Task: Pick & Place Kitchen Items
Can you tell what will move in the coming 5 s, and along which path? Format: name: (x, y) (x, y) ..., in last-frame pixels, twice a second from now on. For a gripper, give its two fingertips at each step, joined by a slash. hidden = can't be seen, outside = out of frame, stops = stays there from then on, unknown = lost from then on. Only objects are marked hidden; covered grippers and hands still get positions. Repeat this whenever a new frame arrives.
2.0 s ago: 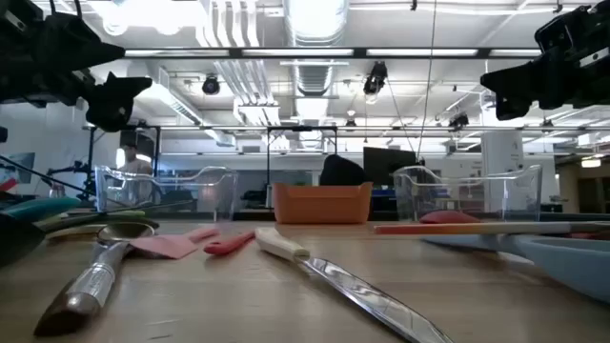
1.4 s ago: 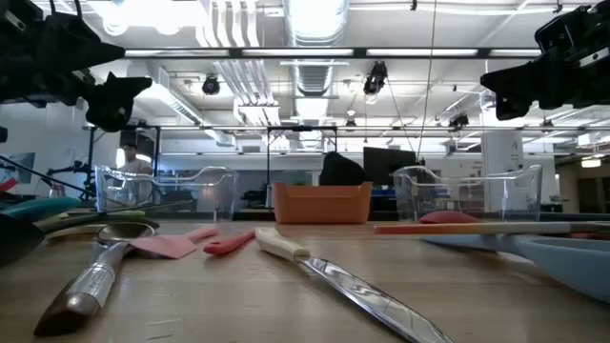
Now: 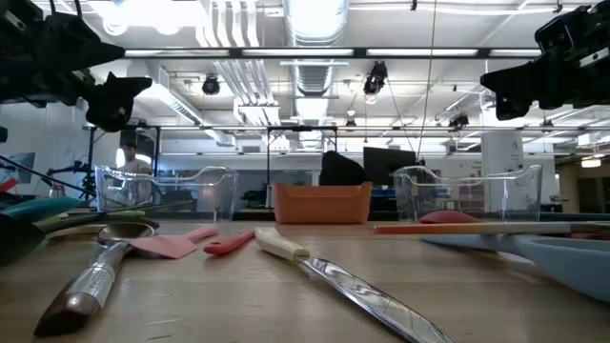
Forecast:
robot's left gripper: (152, 103)/(129, 76) (152, 103)/(129, 76) (152, 103)/(129, 76) (152, 103)/(129, 76) (151, 110)/(136, 74) (141, 98)/(121, 55) (165, 125)/(159, 99) (172, 133)/(167, 115) (191, 111)/(188, 99) (170, 109)/(167, 97) (133, 109)/(121, 92)
robot's right gripper: (482, 81)/(482, 81) (492, 16)/(492, 16) (488, 7)/(488, 7) (432, 20)/(432, 20) (412, 14)/(412, 14) (400, 34)/(400, 34) (427, 7)/(427, 8) (445, 8)/(445, 8) (468, 28)/(468, 29) (475, 19)/(475, 19) (475, 22)/(474, 22)

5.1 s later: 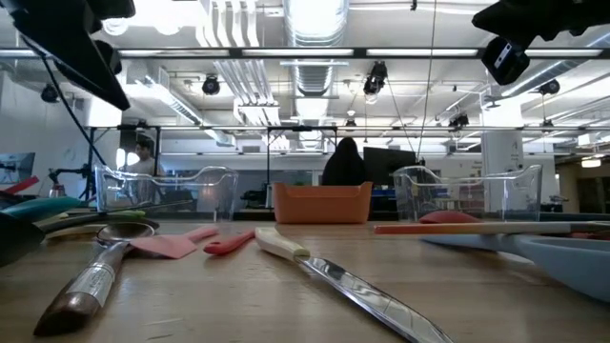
cream-handled knife: (103, 213) (103, 213) (103, 213) (103, 213) (103, 213) (103, 213) (103, 213) (92, 197) (93, 149) (143, 106) (204, 92)
robot's left gripper: (126, 107)/(114, 90) (89, 146)/(68, 132) (81, 173)/(56, 164) (75, 203)/(49, 203) (79, 219)/(53, 225) (83, 235)/(59, 246) (77, 240)/(73, 241) (72, 227)/(67, 228) (122, 157)/(119, 156) (180, 104)/(180, 102) (238, 85)/(239, 84)

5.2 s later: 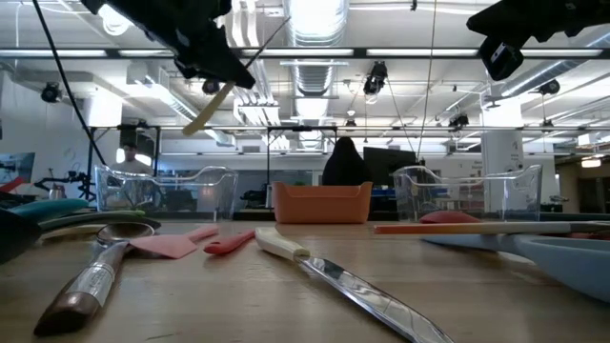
cream-handled knife: (229, 87) (259, 108) (291, 127) (313, 135) (314, 153) (314, 161) (314, 166) (316, 175) (318, 185) (320, 193) (322, 198)
robot's left gripper: (253, 85)/(254, 84) (277, 108)/(278, 107) (312, 124)/(314, 124) (326, 134)/(328, 133) (325, 153)/(326, 153) (324, 168)/(326, 168) (323, 168)/(324, 168) (321, 184)/(323, 184) (322, 193)/(323, 193) (321, 197)/(324, 198) (322, 192)/(327, 194)
robot's right gripper: (469, 25)/(469, 25) (468, 25)/(468, 25) (457, 35)/(457, 35) (475, 58)/(475, 58) stops

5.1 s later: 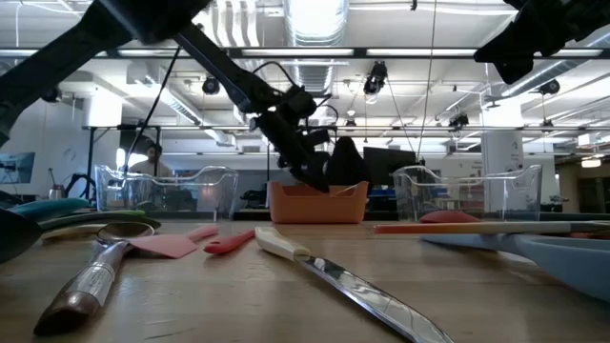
robot's left gripper: (321, 187)/(326, 188) (318, 151)/(323, 151) (302, 84)/(305, 80) (249, 21)/(251, 11) (172, 32)/(172, 24) (91, 99)/(89, 96) (72, 147)/(68, 144) (33, 183)/(33, 182) (15, 210)/(12, 209) (6, 242)/(2, 243) (5, 247)/(4, 248)

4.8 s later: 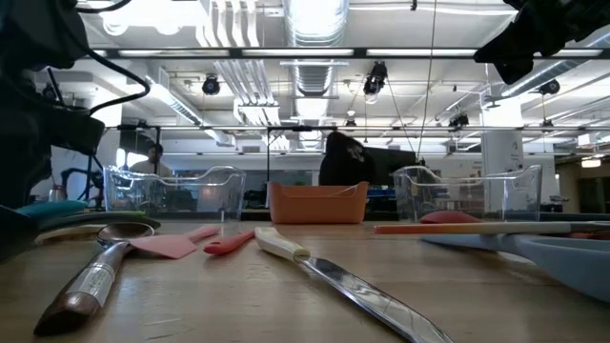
green spatula: (78, 215) (74, 215) (67, 206) (93, 153) (151, 105) (177, 94) (178, 123) (179, 152) (177, 183) (177, 205) (179, 214)
robot's left gripper: (8, 243)/(5, 244) (5, 248)/(3, 248) (18, 218)/(16, 217) (85, 159)/(84, 159) (168, 99)/(169, 99) (180, 90)/(181, 92) (187, 122)/(187, 123) (175, 156)/(175, 157) (172, 188)/(172, 188) (176, 213)/(176, 213) (180, 214)/(180, 215)

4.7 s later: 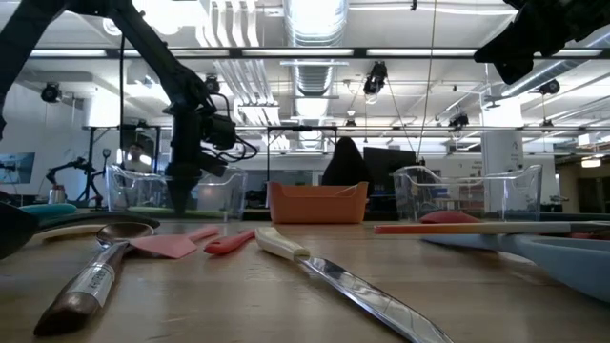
robot's left gripper: (179, 216)/(179, 216) (180, 213)/(180, 214) (165, 184)/(165, 185) (197, 126)/(200, 123) (232, 58)/(235, 50) (222, 46)/(220, 36) (194, 66)/(189, 56) (179, 85)/(174, 74) (179, 85)/(173, 75) (176, 78)/(165, 67) (192, 69)/(172, 58)
robot's right gripper: (476, 59)/(476, 59) (476, 59)/(476, 59) (476, 59)/(476, 59) (476, 59)/(476, 59) (479, 64)/(479, 64) (479, 64)/(479, 64) (467, 46)/(467, 46) (435, 14)/(435, 15) (401, 8)/(401, 8) (406, 41)/(406, 42) (411, 38)/(411, 39)

